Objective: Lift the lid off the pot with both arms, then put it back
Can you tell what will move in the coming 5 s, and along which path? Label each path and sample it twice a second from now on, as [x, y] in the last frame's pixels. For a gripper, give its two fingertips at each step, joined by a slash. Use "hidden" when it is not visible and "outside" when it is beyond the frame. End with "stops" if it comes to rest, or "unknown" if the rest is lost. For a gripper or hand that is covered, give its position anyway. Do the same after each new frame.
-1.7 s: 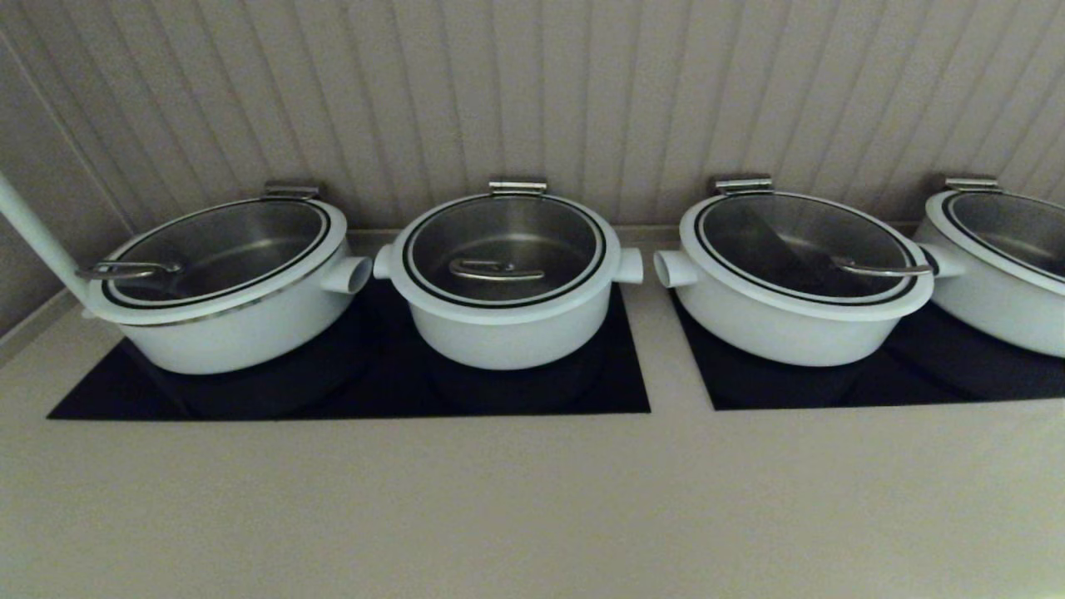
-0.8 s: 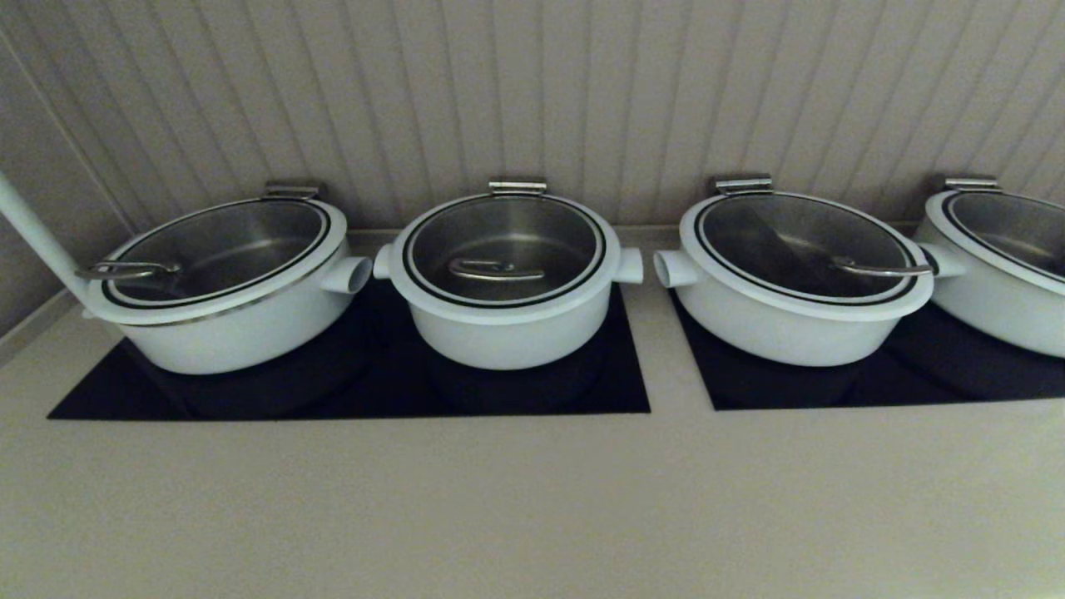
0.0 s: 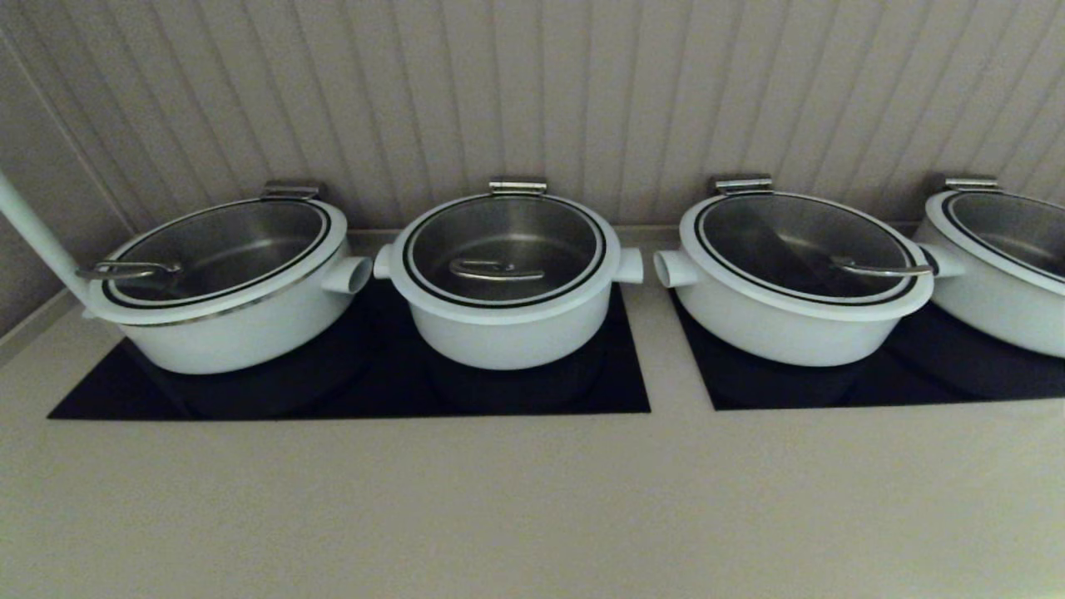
robot's left gripper: outside outside [209, 360]/[211, 363] [375, 338]/[377, 341] [429, 314]/[431, 317] [448, 292]/[450, 294] [457, 283]/[459, 285] [479, 269]/[480, 271] [483, 259]/[485, 260] [484, 233]/[486, 234] [484, 215]/[486, 217]

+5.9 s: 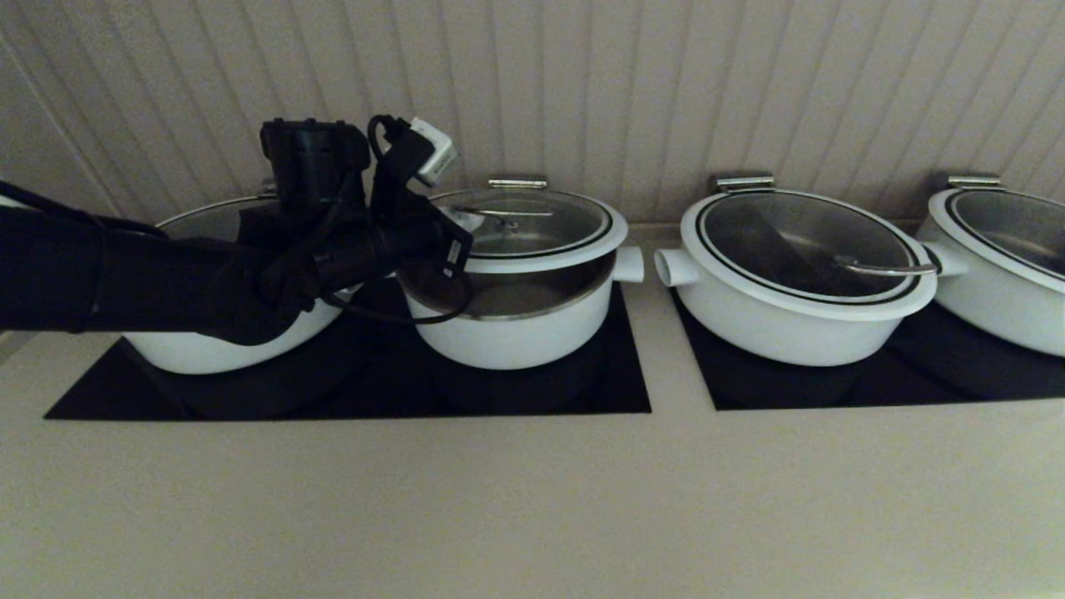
robot's left gripper: [484, 207]/[486, 209] [482, 204]/[484, 205] [481, 202]/[483, 203] [481, 204]/[483, 205] [479, 209]/[481, 210] [478, 208]/[480, 210] [474, 221]/[476, 222] [463, 222]/[466, 223] [432, 234]/[435, 236] [415, 236]/[418, 237] [396, 253]/[398, 255]
robot's right gripper: outside [819, 377]/[821, 374] [648, 307]/[649, 305] [599, 290]/[601, 287] [585, 278]/[587, 276] [569, 249]/[571, 248] [568, 247]/[570, 246] stops

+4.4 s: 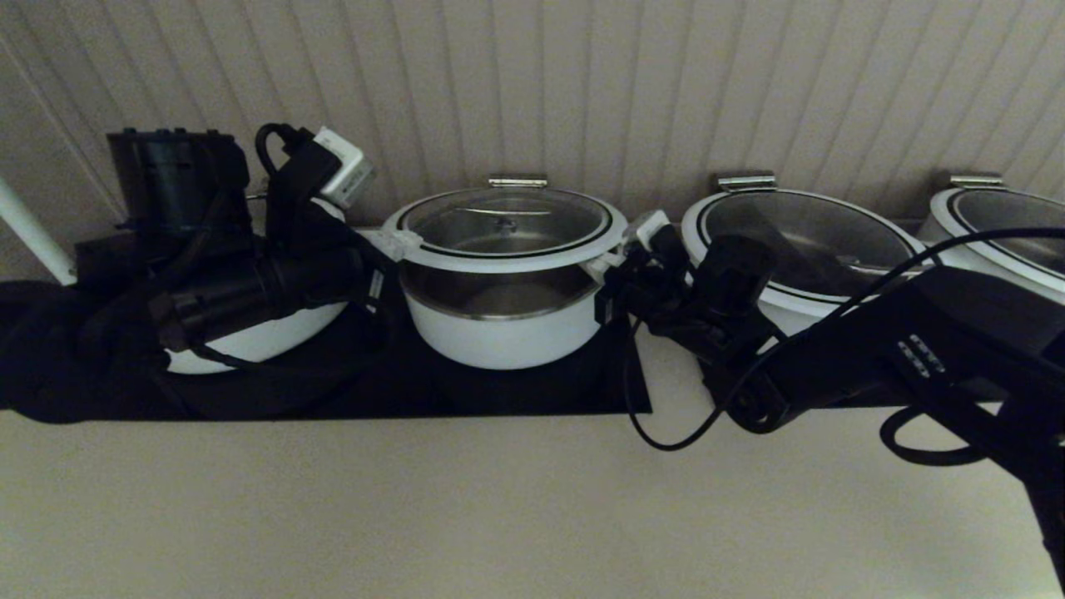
robot's left gripper: [419, 233]/[421, 235] [402, 250]/[404, 252] [384, 279]/[386, 281] [387, 301]/[389, 302] [411, 307]/[413, 309] [434, 293]/[436, 295] [445, 291]/[447, 292] [454, 273]/[456, 274] [457, 260]/[459, 262] [458, 261]/[460, 263] [459, 252]/[461, 254]

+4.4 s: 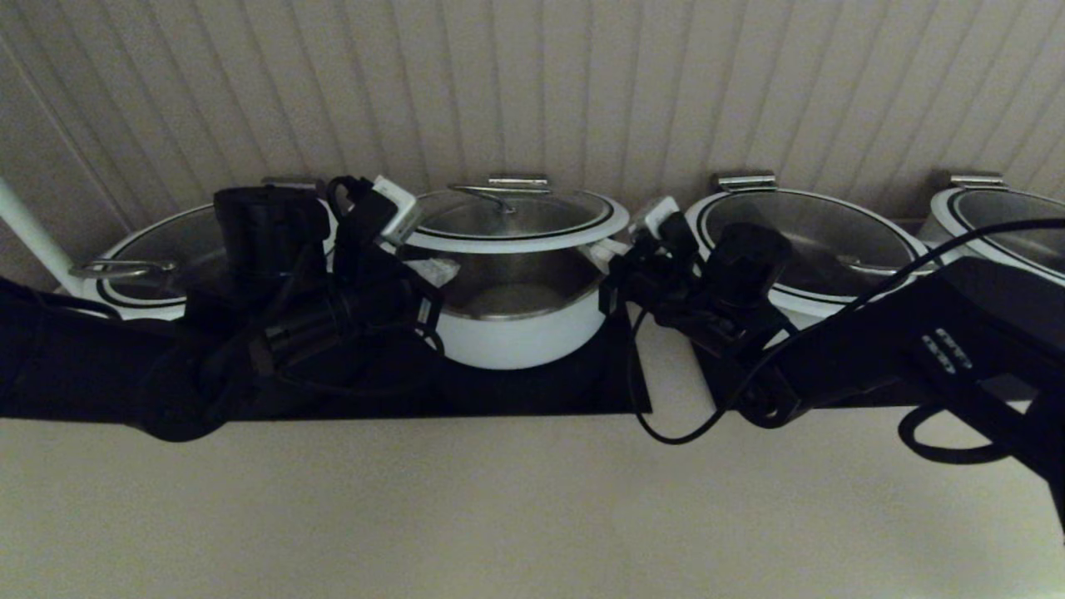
robot's right gripper: [573, 229]/[575, 227] [579, 237]/[581, 235] [589, 260]/[591, 258] [613, 281]/[615, 279] [659, 299]/[661, 296] [785, 354]/[787, 352] [876, 455]/[879, 453] outside outside outside outside

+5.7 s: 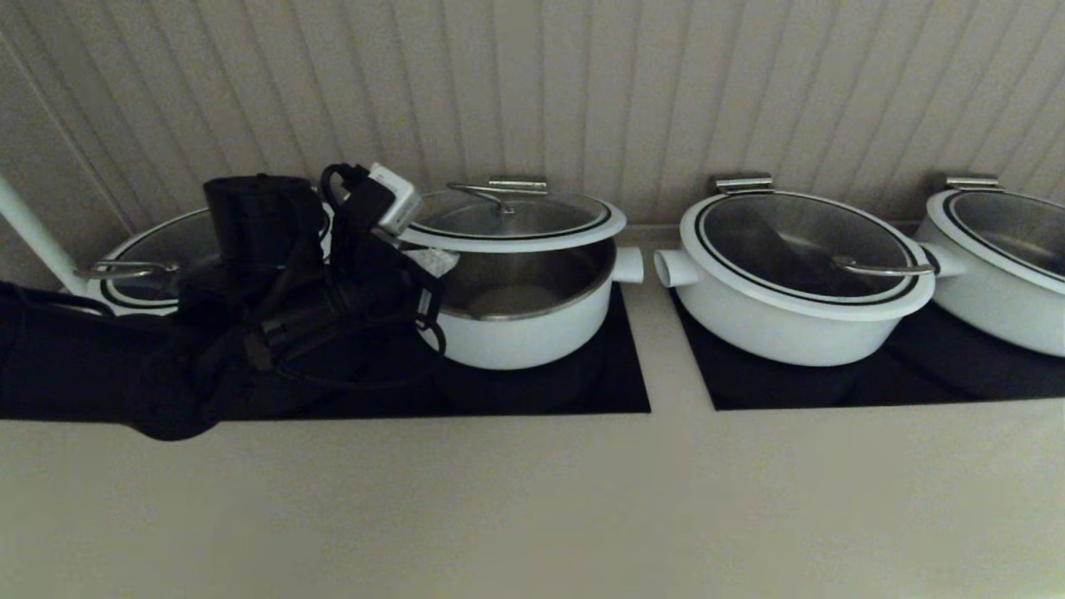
glass pot lid with white rim: [504, 216] [504, 216] [504, 215] [502, 209] [501, 195] [502, 184] [503, 173] [504, 162] [506, 148] [504, 132] [503, 121]
robot's left gripper: [457, 247]/[459, 249] [457, 247]/[460, 248] [457, 246]/[459, 247] [453, 232]/[455, 233] [448, 206]/[450, 207] [448, 189]/[451, 190] [451, 164]/[454, 165] [453, 139]/[455, 140] [454, 111]/[456, 112] [452, 80]/[455, 81] [449, 62]/[452, 63]

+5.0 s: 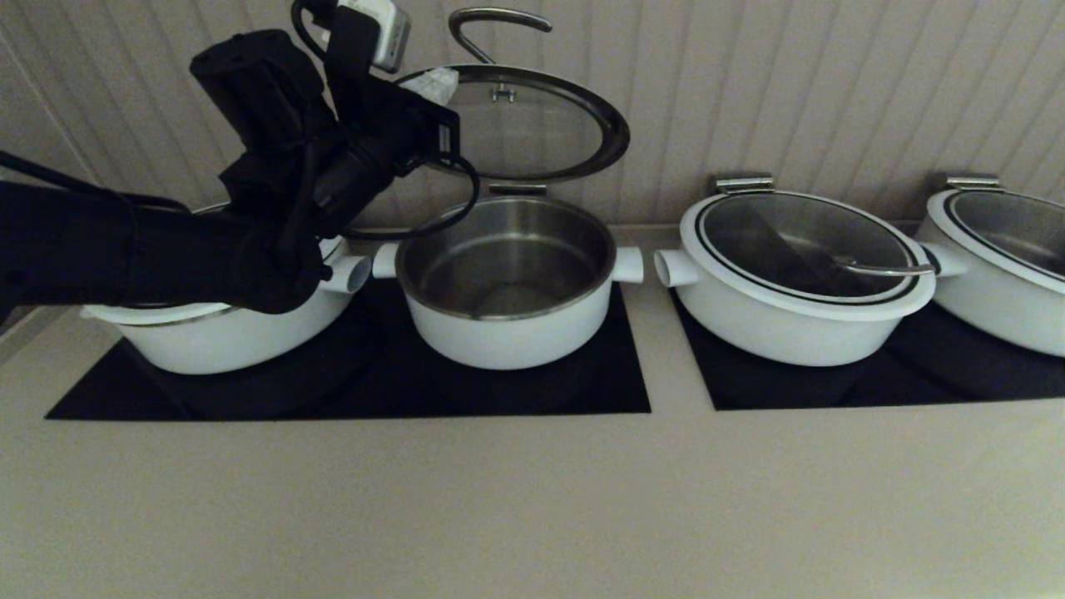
robot's left gripper: [449, 62]/[452, 63] [450, 35]/[453, 36] [453, 21]/[457, 22] [456, 29]/[458, 30] [457, 35]/[460, 36] [459, 39]/[462, 40] [454, 28]/[457, 29] [448, 51]/[451, 52] [434, 47]/[438, 48] [396, 17]/[399, 18] outside

